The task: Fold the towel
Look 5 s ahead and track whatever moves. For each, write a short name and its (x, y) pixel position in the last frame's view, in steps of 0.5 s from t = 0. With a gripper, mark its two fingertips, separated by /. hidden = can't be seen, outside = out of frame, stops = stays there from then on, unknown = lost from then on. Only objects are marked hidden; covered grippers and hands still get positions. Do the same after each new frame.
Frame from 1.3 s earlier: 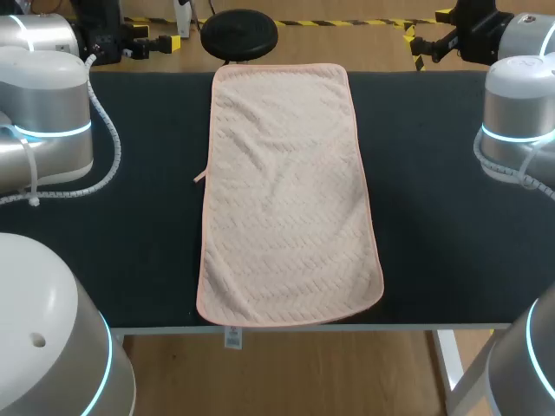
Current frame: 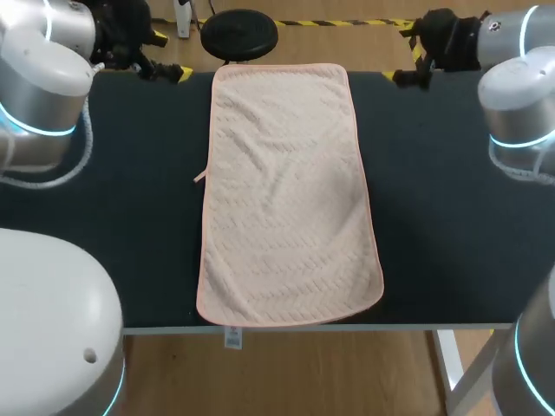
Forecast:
robot's left gripper: (170, 43)/(190, 70) (172, 42)/(185, 74) (204, 77)/(201, 111) (215, 97)/(209, 127) (218, 96)/(212, 125) (221, 113)/(218, 141) (225, 132)/(223, 159) (228, 138)/(226, 164) (227, 142)/(225, 167) (229, 145)/(227, 170) (230, 147)/(228, 169)
robot's right gripper: (383, 75)/(397, 38) (391, 81)/(390, 40) (367, 106)/(361, 69) (357, 134)/(349, 101) (356, 131)/(348, 99) (350, 149)/(344, 118) (345, 161)/(342, 133) (346, 166)/(343, 139) (346, 171)/(343, 145) stops

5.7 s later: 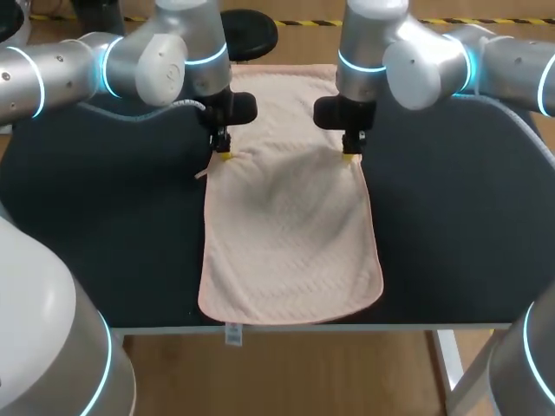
pink towel: (288, 198) (287, 190) (285, 169) (283, 116) (279, 71) (277, 40) (276, 60) (276, 81) (277, 102) (277, 124) (277, 123)
robot's left gripper: (229, 157)/(229, 158) (227, 131)/(227, 131) (216, 81)/(216, 82) (211, 14)/(211, 15) outside outside outside (203, 56)/(203, 57) (211, 96)/(212, 97) (216, 93)/(216, 94) (218, 86)/(218, 86)
robot's right gripper: (346, 161)/(346, 160) (343, 137)/(343, 137) (347, 91)/(347, 90) (350, 20)/(350, 19) outside outside outside (353, 52)/(353, 51) (351, 97)/(351, 96) (344, 99)/(344, 98) (340, 91)/(340, 90)

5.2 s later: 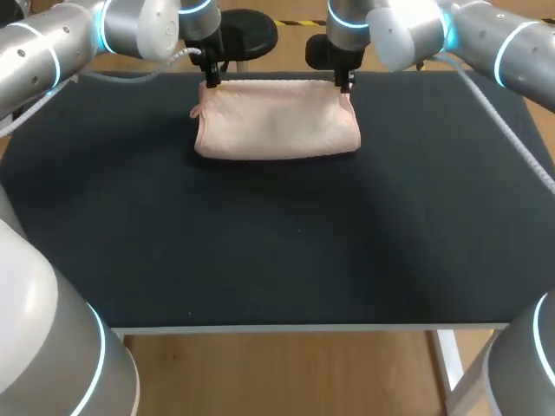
robot's left gripper: (218, 86)/(218, 87) (215, 77)/(219, 92) (210, 63)/(213, 90) (190, 75)/(189, 103) (183, 81)/(181, 109) stops
robot's right gripper: (338, 89)/(338, 89) (337, 94)/(338, 75) (342, 101)/(342, 69) (345, 105)/(342, 72) (354, 110)/(347, 78) (355, 109)/(347, 77) (347, 107)/(344, 74) (318, 101)/(332, 71) (322, 99)/(348, 82) (328, 104)/(358, 104) (332, 113)/(359, 117)

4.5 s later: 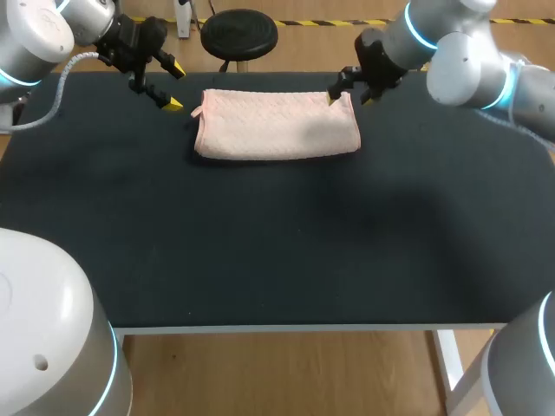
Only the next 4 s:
pink towel: (277, 126) (277, 126) (277, 126) (276, 126) (275, 125) (274, 124) (259, 124) (245, 123) (233, 123)
robot's right gripper: (328, 104)/(358, 104) (332, 113)/(359, 117) (331, 115)/(355, 124) (324, 117)/(347, 127) (317, 119)/(336, 127) (316, 115)/(319, 116) (279, 98)/(281, 98) (225, 104)/(228, 104) (196, 88)/(219, 89)

